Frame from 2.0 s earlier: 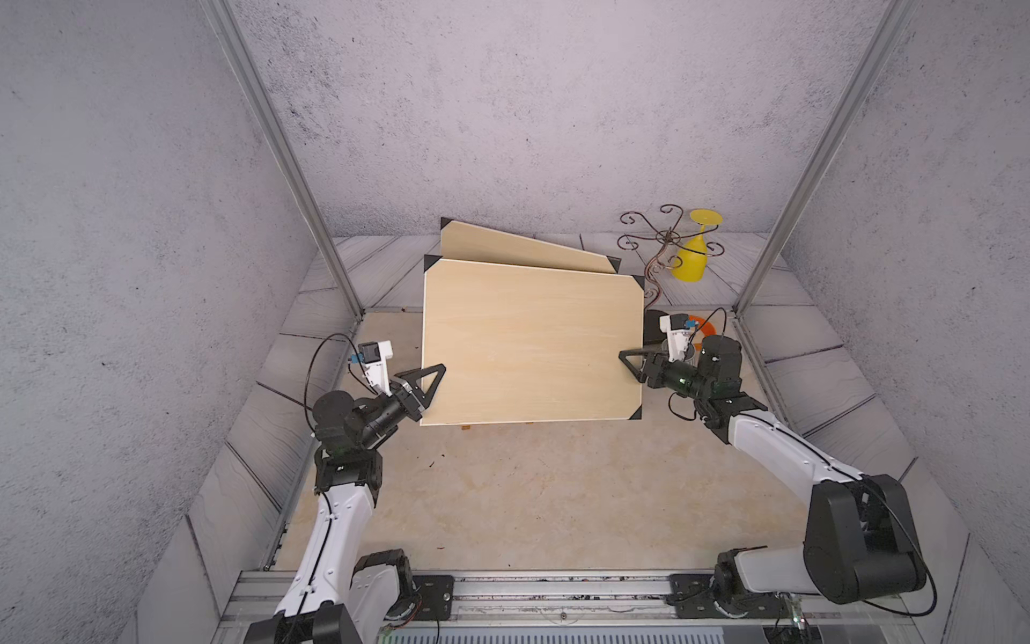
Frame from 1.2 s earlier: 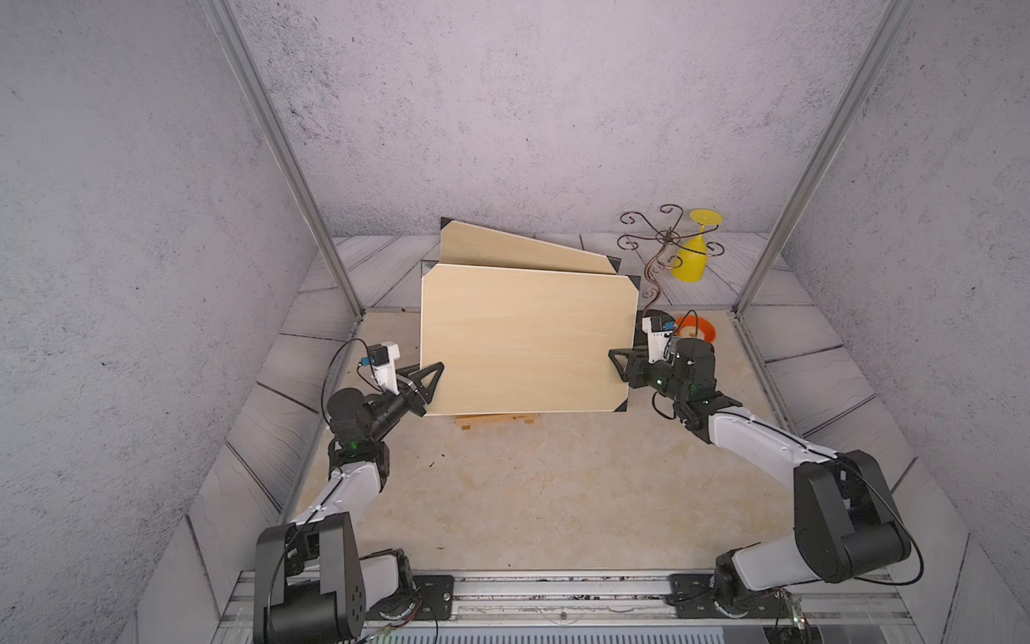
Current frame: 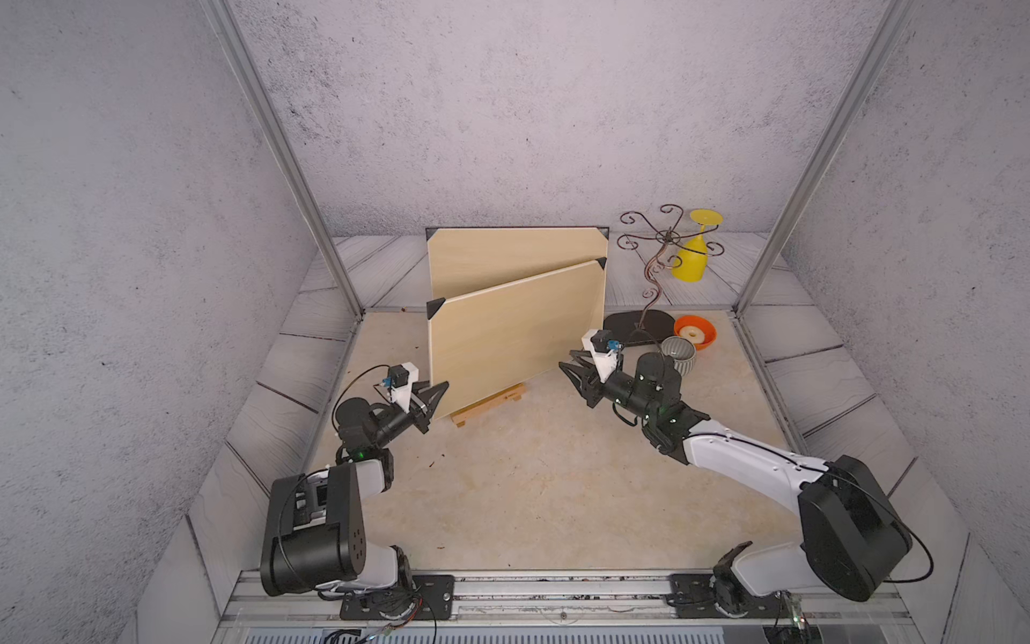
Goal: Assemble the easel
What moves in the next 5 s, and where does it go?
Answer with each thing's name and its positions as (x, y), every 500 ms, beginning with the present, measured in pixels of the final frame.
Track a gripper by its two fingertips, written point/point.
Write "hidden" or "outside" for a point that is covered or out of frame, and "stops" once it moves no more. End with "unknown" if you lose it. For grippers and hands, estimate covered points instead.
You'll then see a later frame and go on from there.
plywood board with black corners: (515, 335) (492, 331) (477, 330) stops
robot's left gripper: (441, 378)/(445, 381) (431, 384)/(435, 386) (411, 379)/(421, 383) (393, 375)/(416, 381) (380, 368)/(418, 377) (359, 333)/(402, 338) (397, 353)/(431, 351) (394, 364)/(427, 351) (377, 350)/(413, 347) (357, 296)/(389, 307) (373, 290)/(389, 298)
robot's right gripper: (560, 364)/(571, 353) (561, 363)/(572, 353) (563, 362)/(576, 350) (566, 362)/(580, 350) (567, 364)/(583, 351) (563, 350)/(583, 337) (559, 337)/(585, 331) (558, 340)/(585, 333) (557, 341)/(585, 332) (555, 334)/(583, 324) (554, 335)/(582, 324)

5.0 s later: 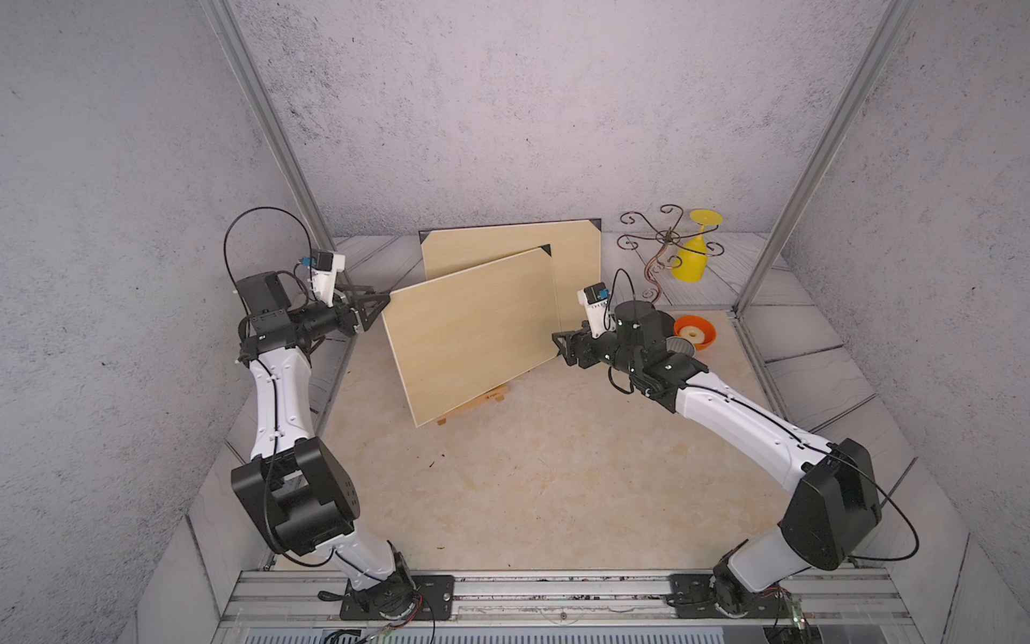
plywood board with black corners: (476, 330) (476, 330) (480, 331) (475, 332) (464, 333) (454, 333) (452, 333) (455, 330) (457, 331) (460, 331) (467, 328)
small wooden easel stand: (470, 388) (470, 388) (471, 388) (464, 388) (452, 387) (439, 386) (446, 388) stops
robot's left gripper: (373, 289)/(389, 297) (393, 293)/(400, 297) (400, 298)/(402, 300) (399, 296)/(401, 298) (381, 290)/(382, 292) (367, 306)/(369, 308) (362, 323)/(364, 326) (364, 322)/(368, 327) (359, 316)/(376, 347) (348, 320)/(370, 353) (346, 323)/(368, 357)
robot's right gripper: (554, 335)/(582, 324) (554, 334)/(582, 322) (555, 333)/(584, 321) (555, 332)/(584, 320) (555, 331)/(584, 319) (551, 313)/(586, 303) stops

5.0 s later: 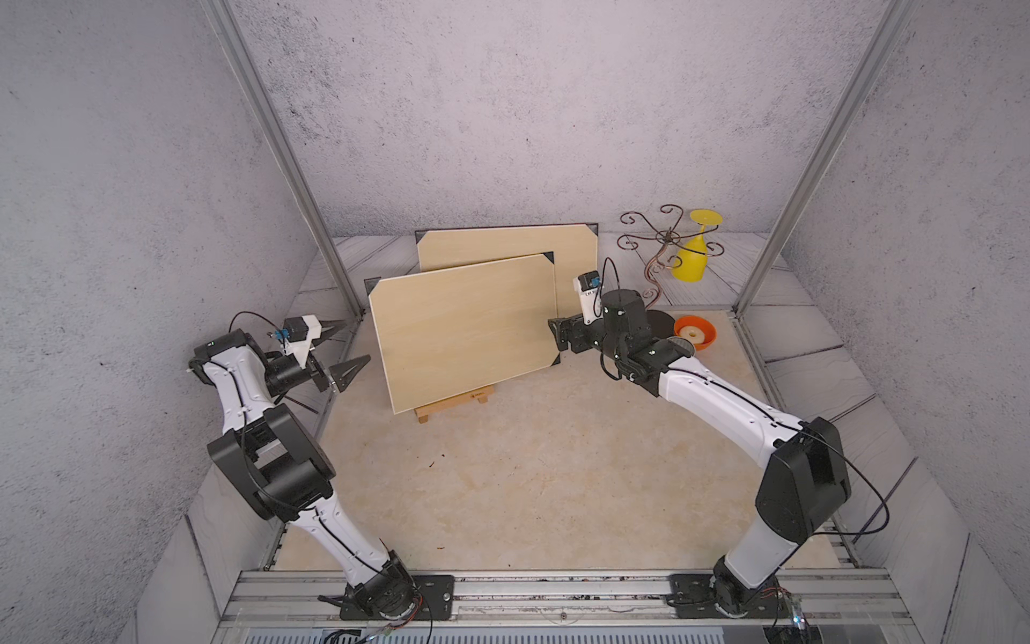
robot's left gripper: (346, 323)/(368, 357) (345, 318)/(367, 350) (356, 317)/(375, 343) (340, 274)/(362, 302) (322, 217)/(383, 250) (328, 344)/(369, 327) (352, 354)/(384, 338) (363, 350)/(390, 338) (368, 349)/(392, 338) (372, 366)/(386, 358) (368, 375)/(374, 370)
robot's right gripper: (551, 320)/(587, 309) (552, 317)/(590, 309) (566, 302)/(601, 304) (557, 312)/(590, 311) (540, 321)/(570, 312) (564, 315)/(592, 316) (547, 322)/(571, 322) (539, 331)/(560, 331) (532, 339)/(551, 338) (531, 347)/(547, 345) (528, 345)/(541, 340)

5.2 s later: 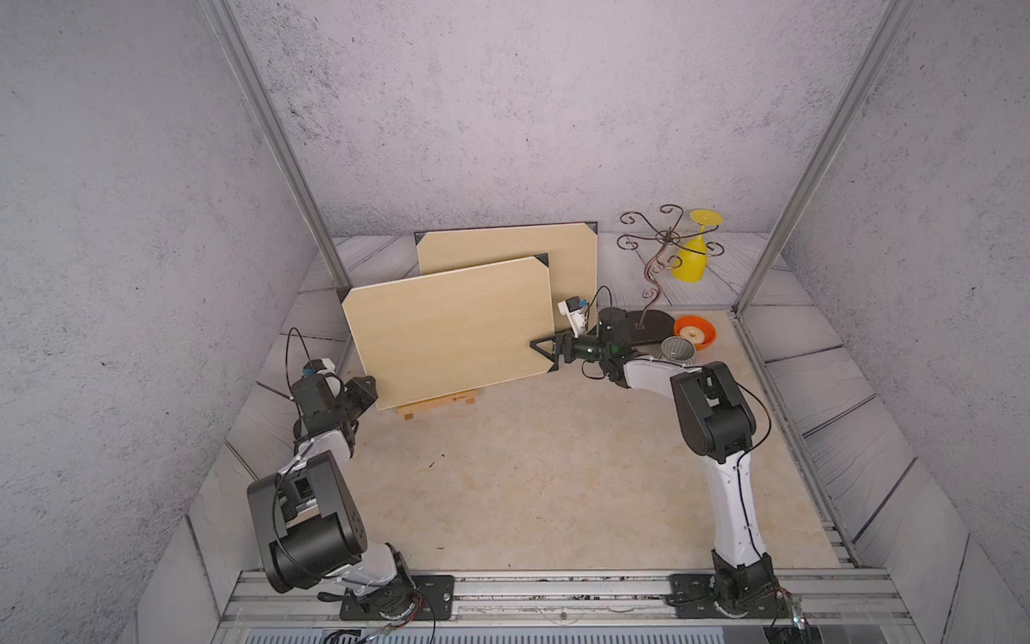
plywood board with black corners: (451, 330) (450, 334) (448, 337) (448, 338) (450, 337) (451, 337) (455, 338) (467, 342) (479, 347) (492, 353) (503, 360)
plywood board with black corners: (507, 285) (507, 285) (507, 285) (508, 285) (509, 285) (510, 285) (510, 285) (518, 284) (525, 284) (537, 283) (548, 283)
small wooden easel stand: (439, 386) (431, 388) (426, 389) (423, 388) (420, 385) (417, 383) (417, 383) (425, 386) (433, 388) (442, 392) (450, 397)
robot's left gripper: (368, 383)/(373, 378) (382, 387)/(386, 384) (385, 386)/(387, 383) (373, 383)/(379, 377) (333, 361)/(353, 344) (329, 333)/(348, 317) (339, 337)/(348, 327) (363, 361)/(363, 360) (381, 378)/(381, 377) (404, 385)/(404, 385) (408, 399)/(408, 398)
robot's right gripper: (529, 344)/(540, 338) (535, 349)/(542, 342) (530, 342)/(535, 335) (528, 341)/(530, 338) (525, 346)/(526, 344) (533, 349)/(534, 347) (537, 351)/(538, 349) (541, 354)/(542, 352) (550, 360)/(551, 358) (574, 375)/(575, 373) (583, 391)/(584, 388)

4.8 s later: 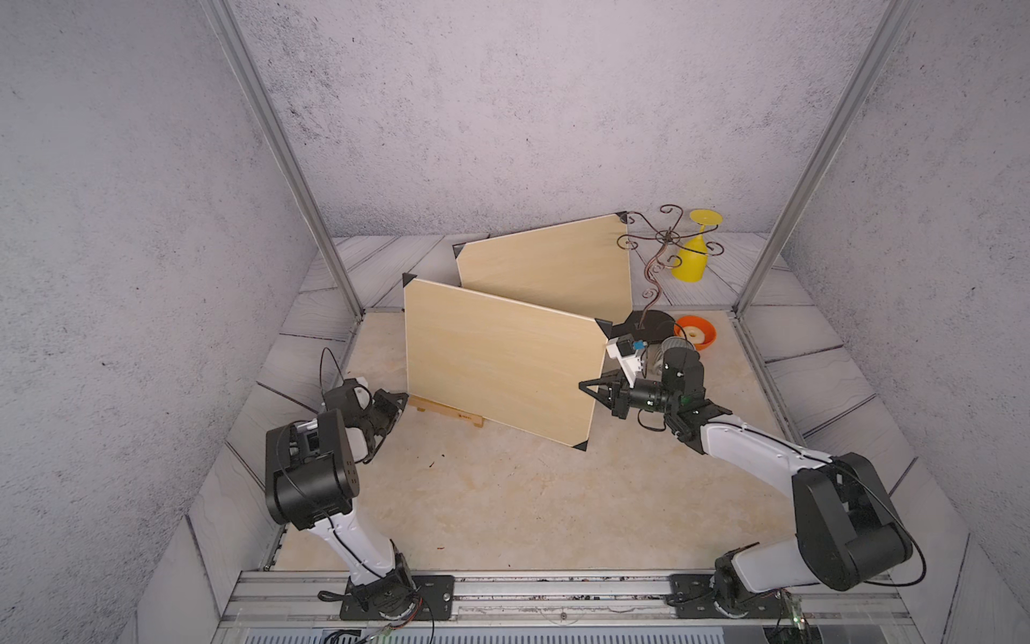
plywood board with black corners: (502, 359) (505, 362) (503, 360) (500, 359) (499, 357) (500, 357) (502, 355) (485, 346) (468, 342) stops
robot's left gripper: (407, 395)/(407, 395) (387, 402)/(393, 392) (378, 330)/(388, 322) (397, 325)/(404, 322) (389, 327)/(395, 324) (408, 320)/(413, 319) (408, 317)/(412, 316) (394, 305)/(400, 304) (365, 309)/(372, 306) (361, 303)/(368, 301) (370, 309)/(380, 307)
robot's right gripper: (579, 386)/(580, 384) (582, 389)/(584, 387) (580, 386)/(582, 384) (580, 383)/(581, 380) (579, 382)/(580, 379) (579, 382)/(580, 380) (578, 376)/(579, 374) (566, 365)/(567, 362) (534, 362)/(536, 359) (529, 362)/(530, 359) (522, 387)/(529, 375)

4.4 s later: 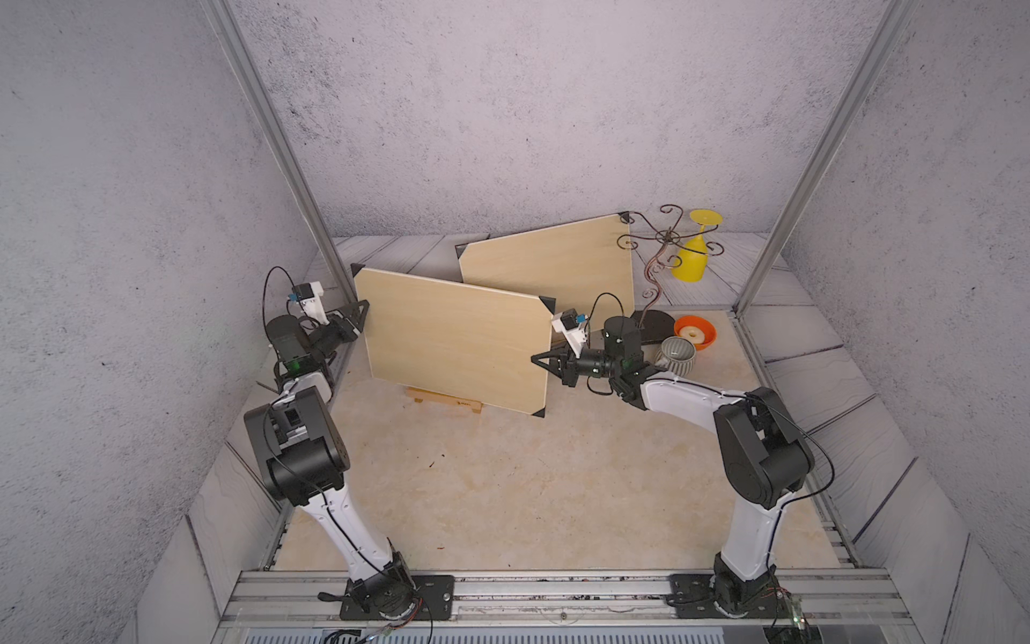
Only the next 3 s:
robot's left gripper: (361, 303)/(369, 301) (368, 309)/(378, 307) (374, 316)/(386, 313) (348, 329)/(375, 320) (356, 402)/(394, 387) (378, 410)/(414, 400) (385, 402)/(422, 396)
robot's right gripper: (529, 361)/(531, 358) (523, 382)/(529, 372) (523, 397)/(538, 375) (542, 396)/(563, 375) (630, 376)/(673, 372) (694, 399)/(738, 407) (677, 388)/(718, 392)

